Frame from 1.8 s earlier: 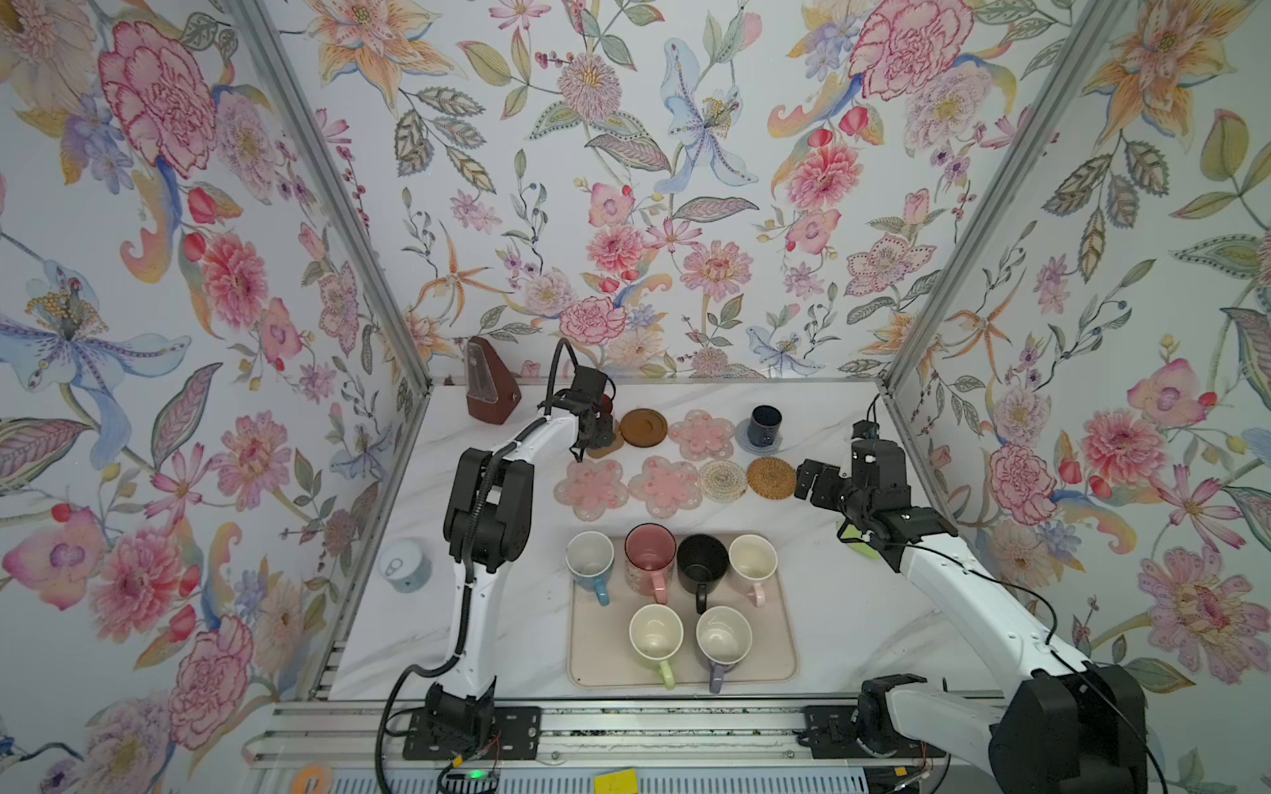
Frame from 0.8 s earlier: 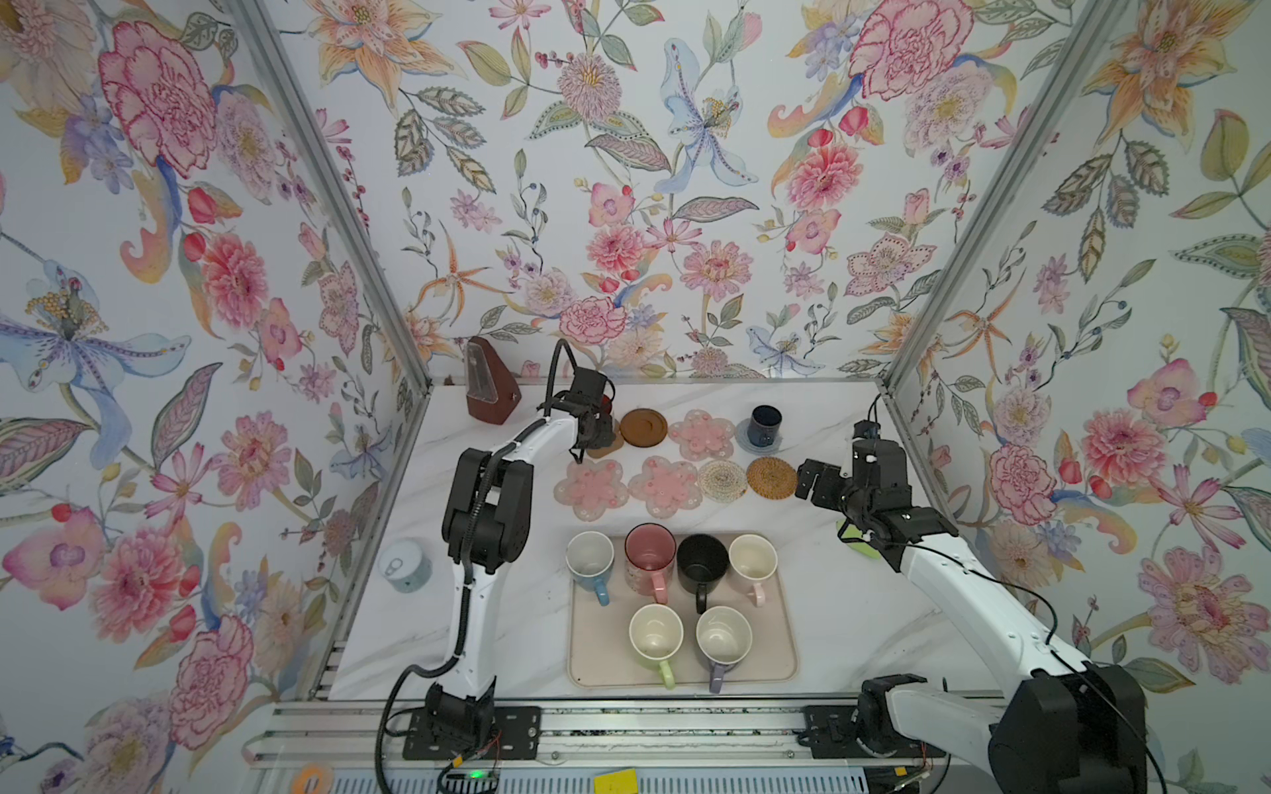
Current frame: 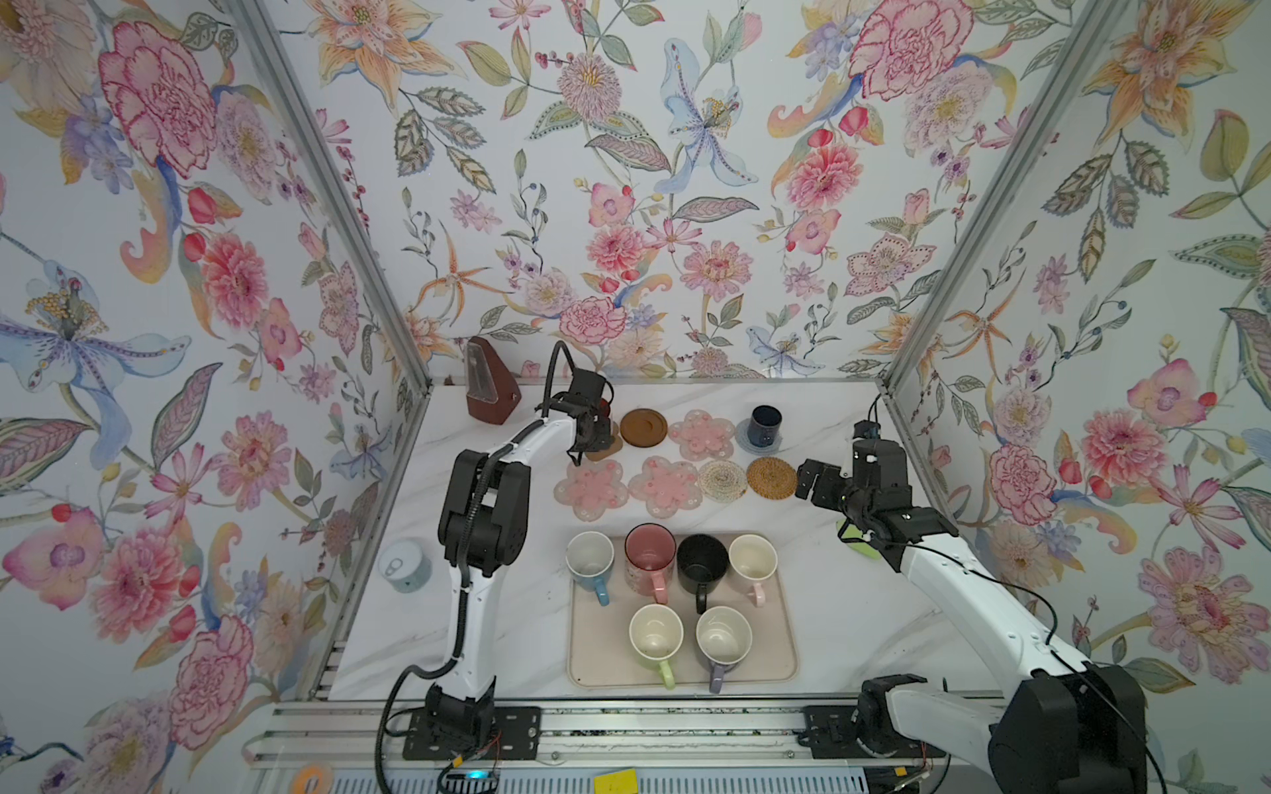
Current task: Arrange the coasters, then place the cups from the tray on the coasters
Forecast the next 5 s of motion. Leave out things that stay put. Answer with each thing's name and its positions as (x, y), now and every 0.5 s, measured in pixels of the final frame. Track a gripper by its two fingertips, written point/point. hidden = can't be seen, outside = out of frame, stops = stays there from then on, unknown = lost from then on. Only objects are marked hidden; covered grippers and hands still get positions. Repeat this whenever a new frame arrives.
left gripper: (590, 439)/(598, 443) (590, 439)/(598, 443) (589, 439)/(598, 443) (588, 438)/(601, 443) (587, 435)/(605, 442) (581, 439)/(596, 465) (555, 475)/(569, 510) (549, 471)/(563, 509) (546, 469)/(560, 509) stops
right gripper: (802, 463)/(796, 496) (803, 463)/(797, 496) (804, 463)/(798, 496) (804, 463)/(798, 496) (804, 463)/(798, 496) (803, 463)/(798, 496) (796, 478)/(791, 513) (771, 526)/(769, 564) (750, 571)/(751, 607) (753, 585)/(755, 609) (755, 588)/(760, 599)

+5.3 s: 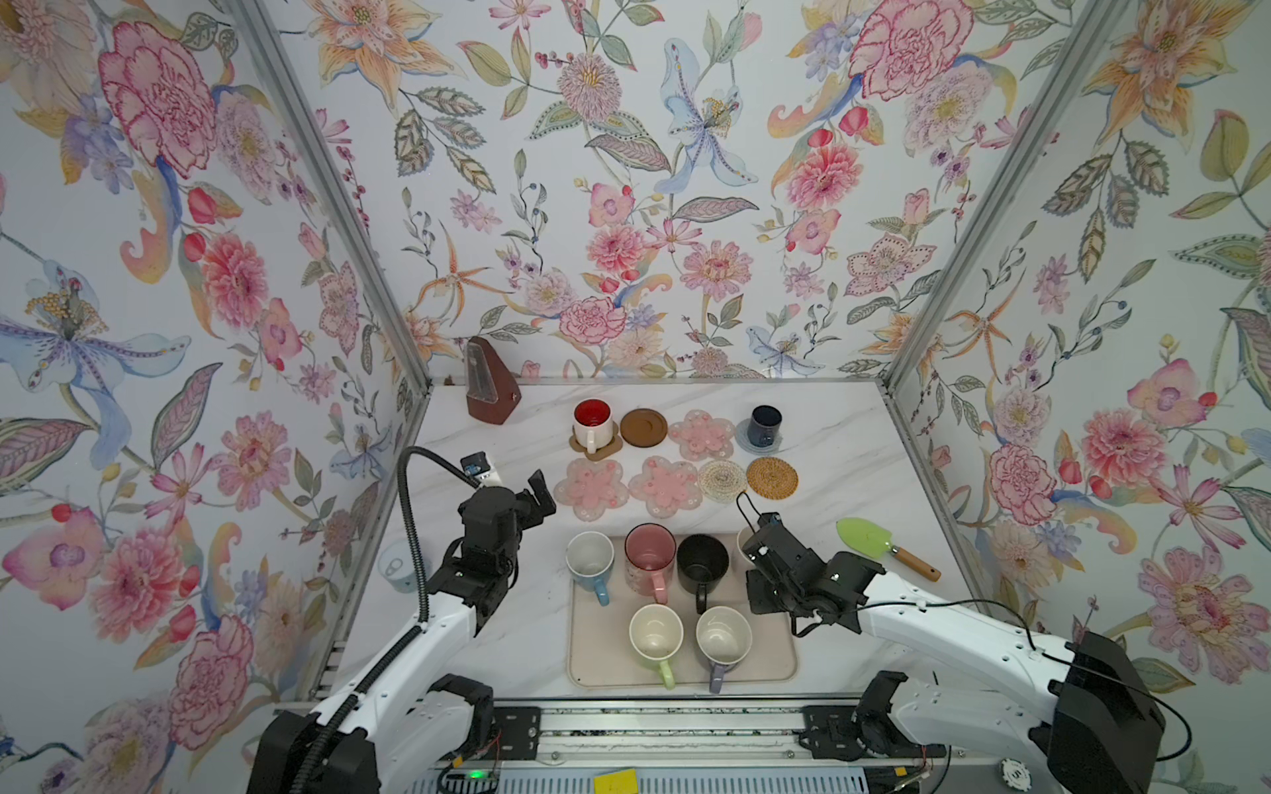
cream mug with pink handle: (761, 556) (816, 490) (798, 463) (789, 455) stops
left gripper: (536, 472)/(554, 512) (532, 478)/(550, 516) (527, 480)/(545, 519) (524, 482)/(544, 520) (524, 482)/(544, 520) (524, 482)/(544, 520) (524, 482)/(544, 520) (524, 482)/(544, 520) (529, 489)/(547, 527) (540, 507)/(553, 543) (557, 525)/(566, 563)
right gripper: (759, 586)/(765, 594) (804, 520)/(810, 526) (791, 489)/(797, 495) (786, 478)/(792, 484) (784, 479)/(790, 485) (783, 480)/(789, 486) (781, 477)/(787, 489) (781, 468)/(780, 494) (781, 461)/(776, 495) stops

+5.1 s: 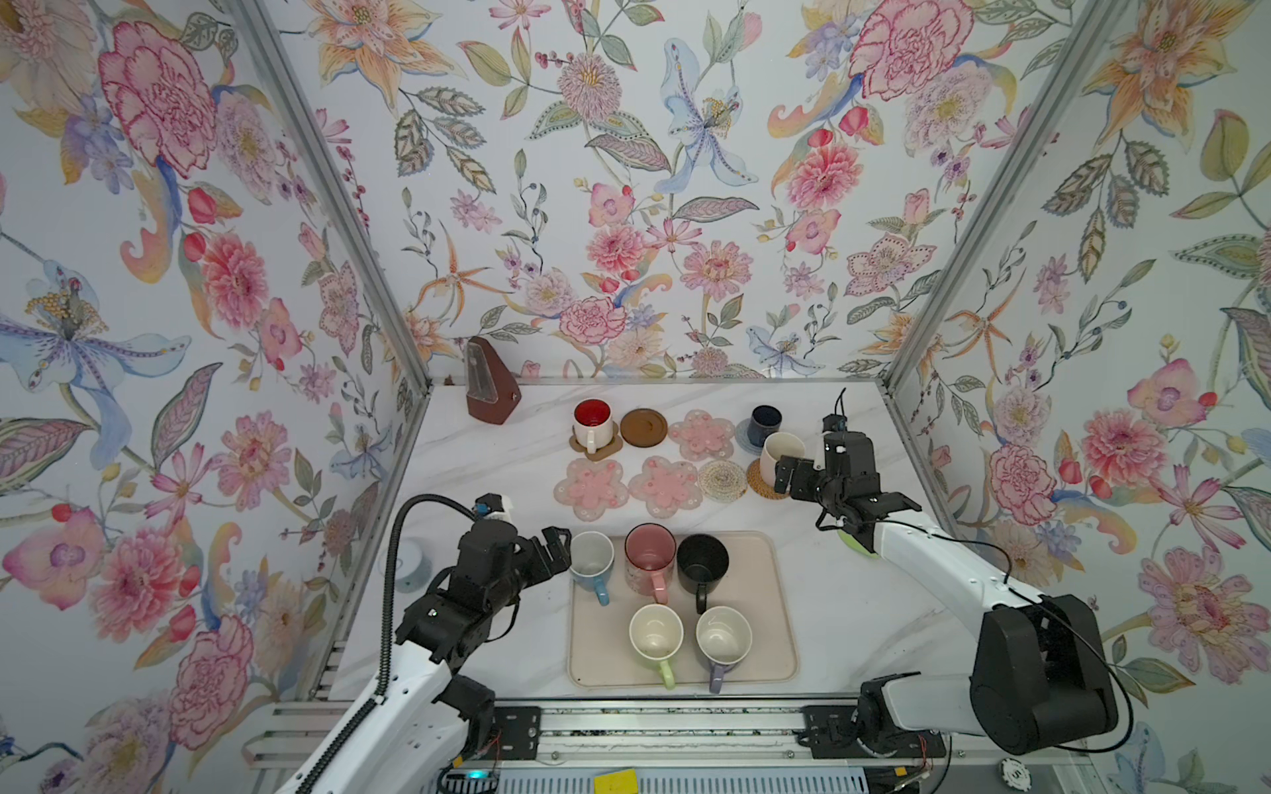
light blue mug: (590, 564) (590, 564) (590, 564) (590, 564) (590, 564) (590, 563) (583, 547) (572, 509) (569, 474) (575, 472) (582, 470)
left gripper: (560, 528)/(568, 566) (594, 555)/(595, 594) (606, 570)/(606, 604) (604, 580)/(609, 603) (598, 587)/(607, 599) (597, 591)/(605, 597) (590, 577)/(598, 583) (580, 539)/(588, 545) (575, 506)/(582, 511) (579, 501)/(587, 506) (583, 496)/(591, 500)

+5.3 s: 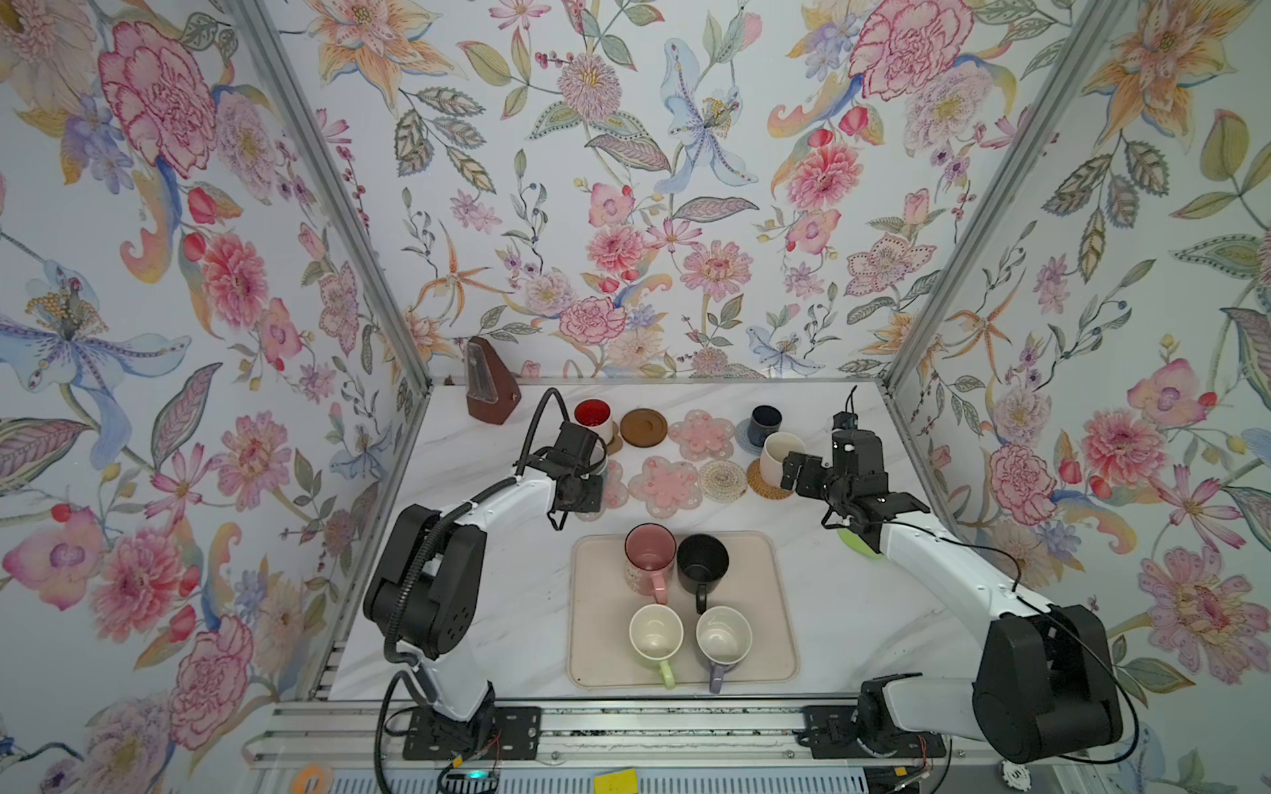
left gripper: (586, 492)/(594, 496) (585, 491)/(596, 496) (584, 489)/(598, 496) (588, 478)/(600, 494) (560, 484)/(571, 519) (546, 484)/(559, 521) (539, 482)/(554, 520) (534, 483)/(550, 521) stops
right gripper: (788, 453)/(782, 486) (788, 453)/(782, 486) (788, 453)/(782, 486) (788, 453)/(782, 486) (788, 454)/(782, 488) (768, 488)/(765, 523) (744, 563)/(743, 602) (723, 634)/(723, 676) (712, 659)/(714, 690) (714, 672)/(719, 686) (713, 673)/(719, 683)

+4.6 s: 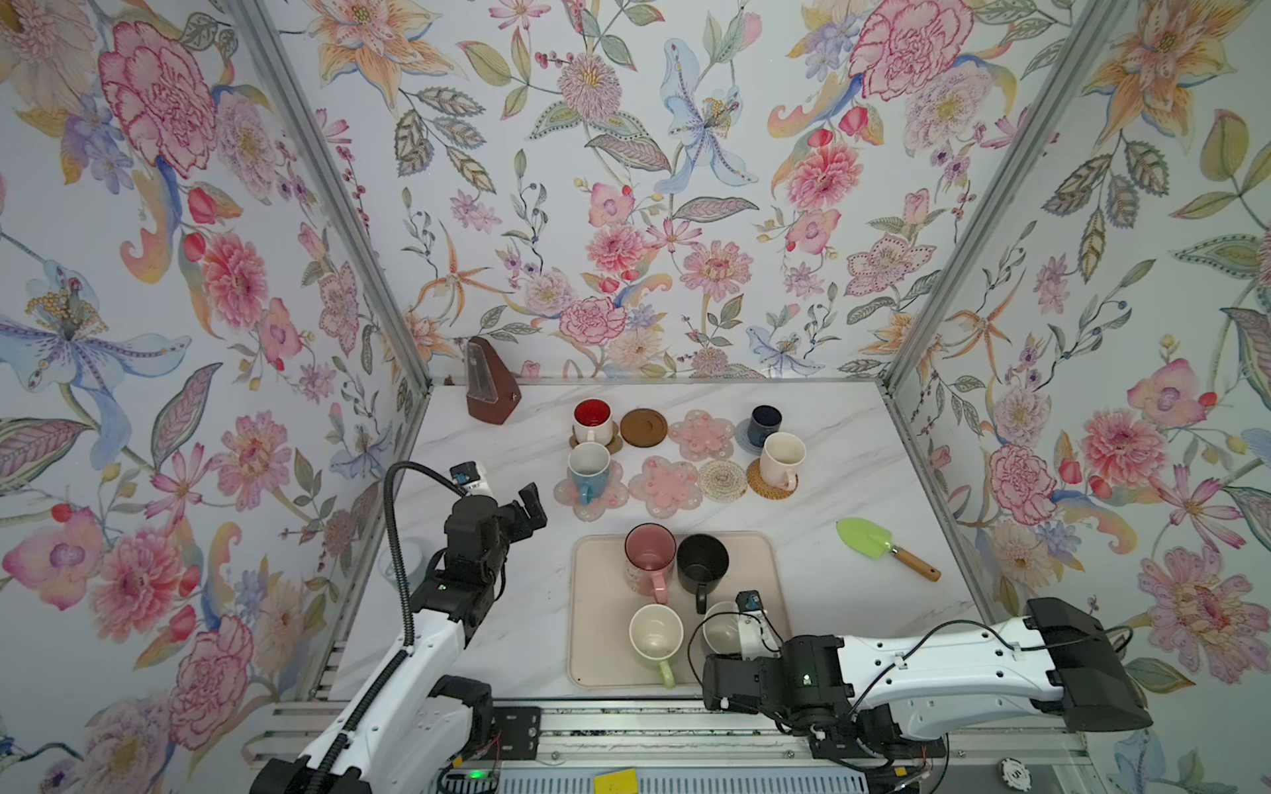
lavender mug: (727, 639) (729, 639) (755, 627) (769, 565) (752, 485) (717, 427) (711, 421) stops
right gripper: (715, 673)/(721, 683) (713, 673)/(719, 683) (739, 663)/(745, 673) (761, 596)/(767, 605) (747, 515)/(754, 522) (711, 455)/(719, 461) (707, 443)/(715, 449) stops

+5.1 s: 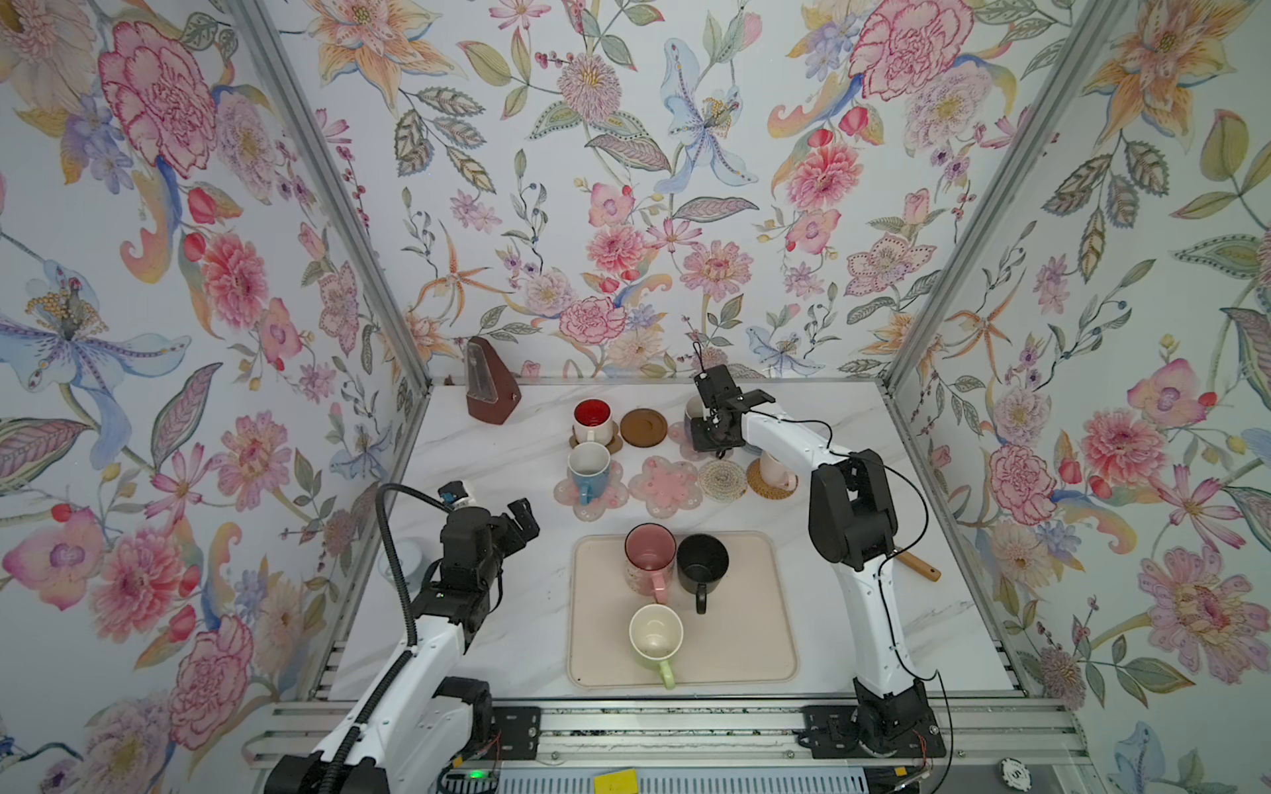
left gripper: (522, 500)/(538, 534) (522, 500)/(538, 534) (524, 501)/(540, 535) (539, 507)/(553, 541) (590, 534)/(596, 571) (627, 584)/(627, 626) (656, 626)/(654, 669) (671, 652)/(671, 689) (671, 665)/(674, 690) stops
right gripper: (699, 437)/(709, 447) (693, 417)/(695, 443) (717, 402)/(715, 436) (745, 422)/(742, 455) (747, 428)/(742, 461) (756, 440)/(750, 473) (760, 444)/(754, 478) stops

